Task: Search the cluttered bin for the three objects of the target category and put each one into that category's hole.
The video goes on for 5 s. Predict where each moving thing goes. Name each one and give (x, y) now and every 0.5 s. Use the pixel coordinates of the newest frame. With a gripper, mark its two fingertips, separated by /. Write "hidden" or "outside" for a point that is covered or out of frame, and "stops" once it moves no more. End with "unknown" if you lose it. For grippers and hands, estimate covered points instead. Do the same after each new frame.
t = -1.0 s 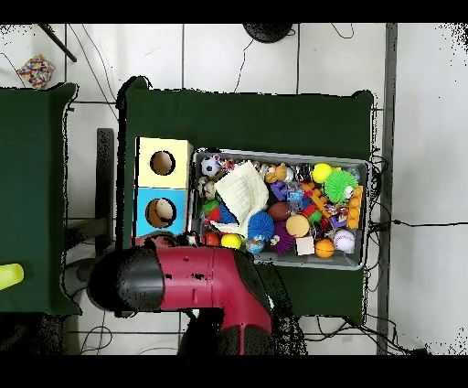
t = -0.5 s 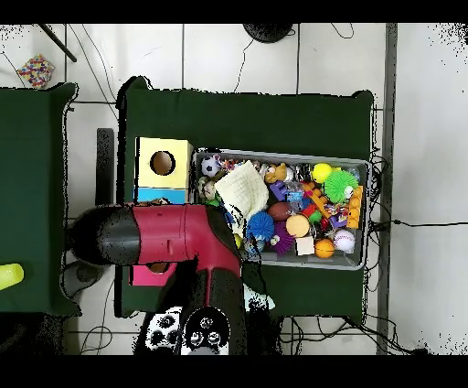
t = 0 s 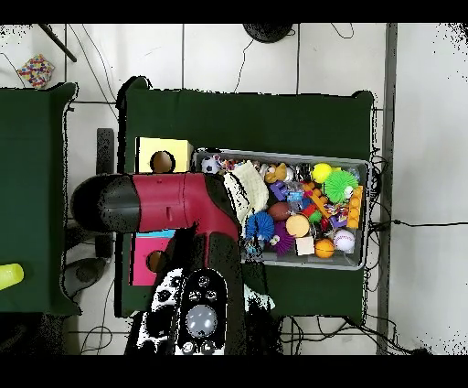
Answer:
gripper: (165, 185)/(181, 183) (174, 153)/(191, 151) (213, 134)/(231, 134) (256, 139)/(275, 141) (260, 154)/(278, 157) (244, 164)/(261, 165) (228, 164)/(245, 164) (232, 167)/(248, 167) (234, 163)/(250, 163) (252, 161)/(269, 161) (288, 164)/(304, 167)

